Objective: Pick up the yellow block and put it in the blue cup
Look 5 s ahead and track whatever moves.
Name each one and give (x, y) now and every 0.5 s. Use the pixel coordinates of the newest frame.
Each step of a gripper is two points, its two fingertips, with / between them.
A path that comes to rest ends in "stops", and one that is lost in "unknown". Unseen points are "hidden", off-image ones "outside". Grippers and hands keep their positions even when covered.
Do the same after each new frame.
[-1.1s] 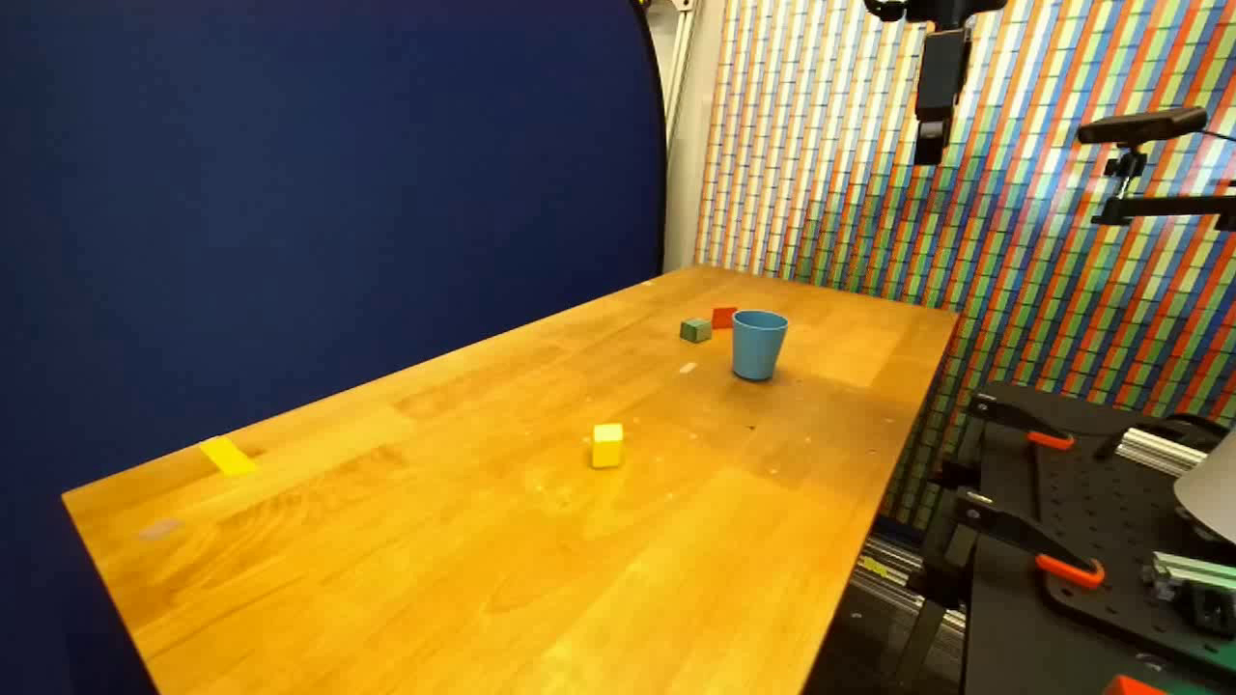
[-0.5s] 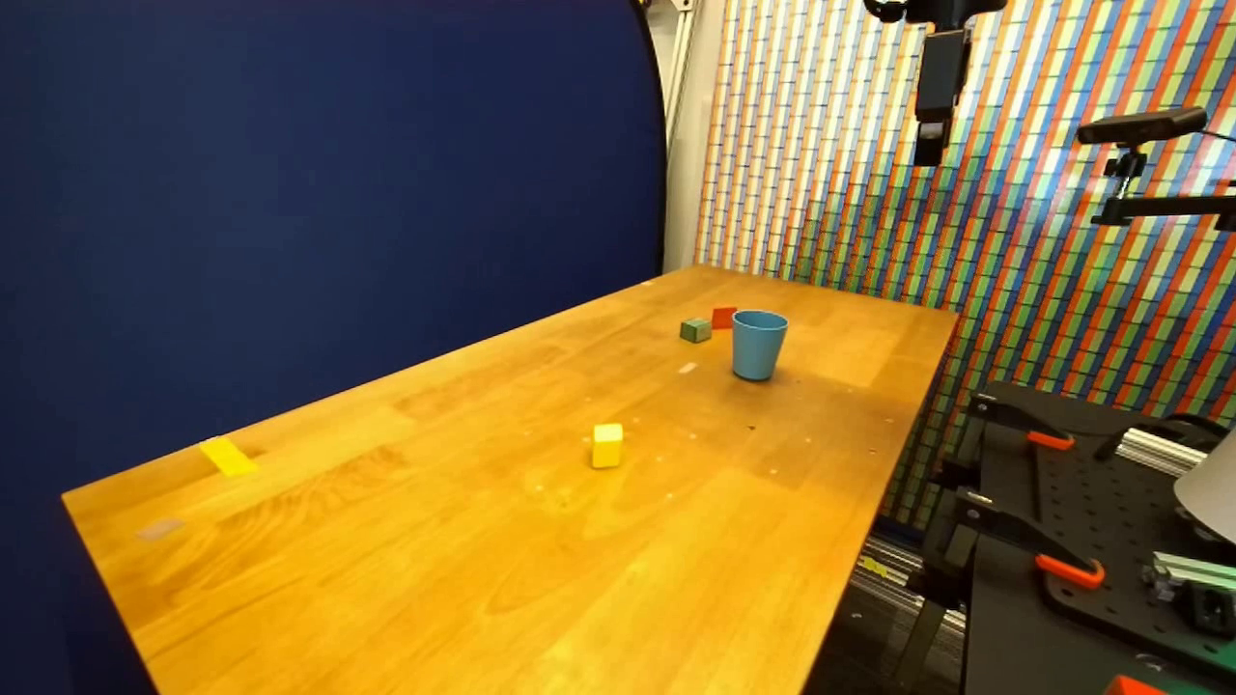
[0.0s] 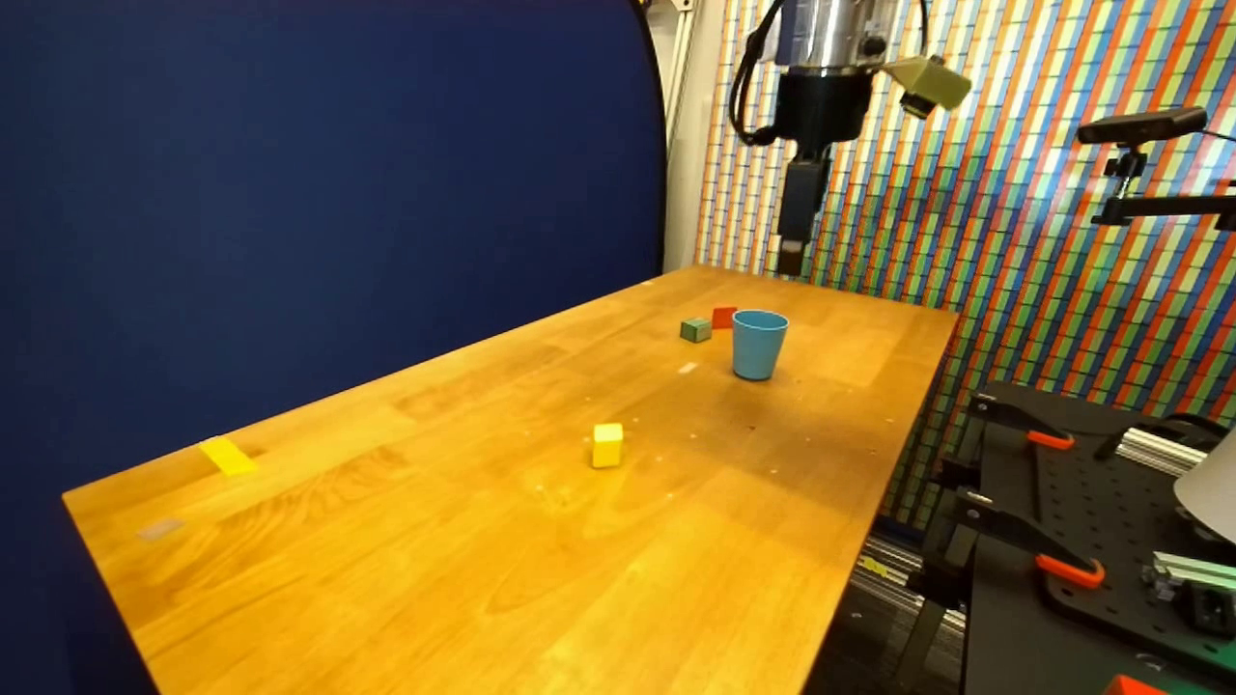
yellow block: (606, 446) (606, 446) (599, 453) (579, 472) (560, 490) (546, 534) (543, 562) (543, 562) hidden (543, 562) hidden
gripper: (797, 243)/(788, 273) (702, 343)/(694, 380) (621, 401)/(611, 441) (601, 399)/(587, 438) (581, 421)/(567, 465) (553, 448)/(543, 503) (529, 457)/(518, 520) (551, 482)/(542, 548) (569, 538)/(564, 615) (554, 560)/(551, 623) (582, 459)/(578, 485)

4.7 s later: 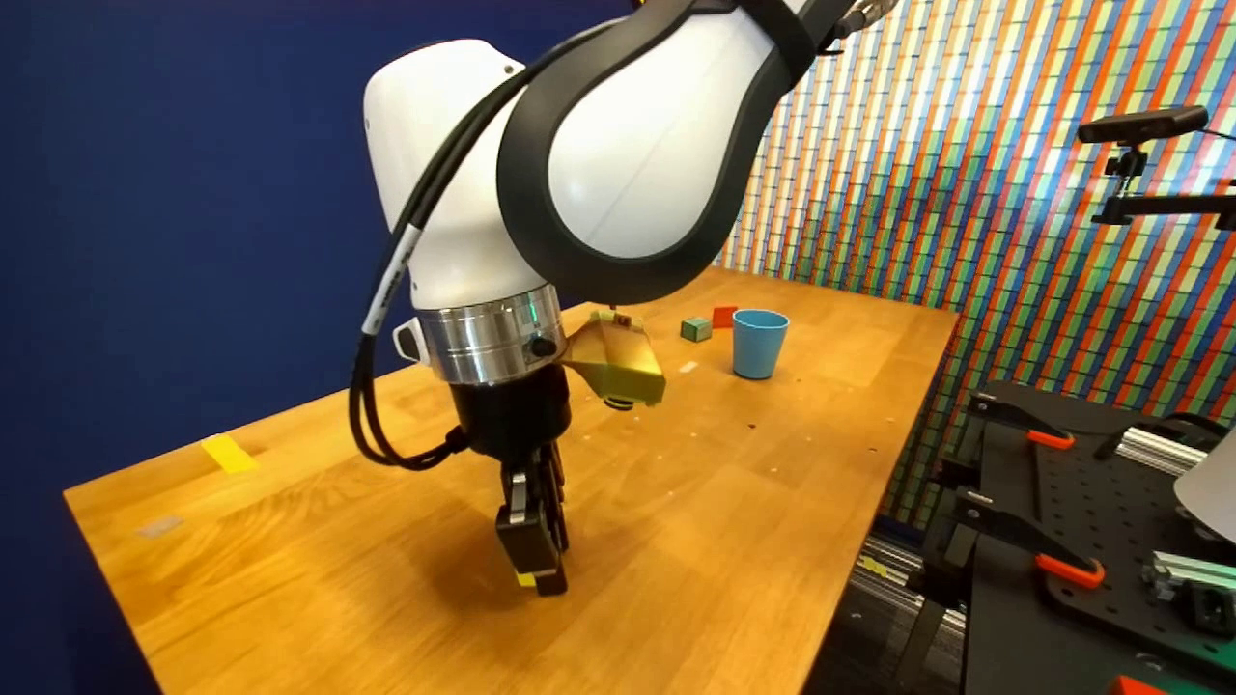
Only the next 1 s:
yellow block: (543, 562) hidden (734, 272)
gripper: (555, 549)/(552, 588) (624, 380)/(618, 401) (713, 280)/(702, 296)

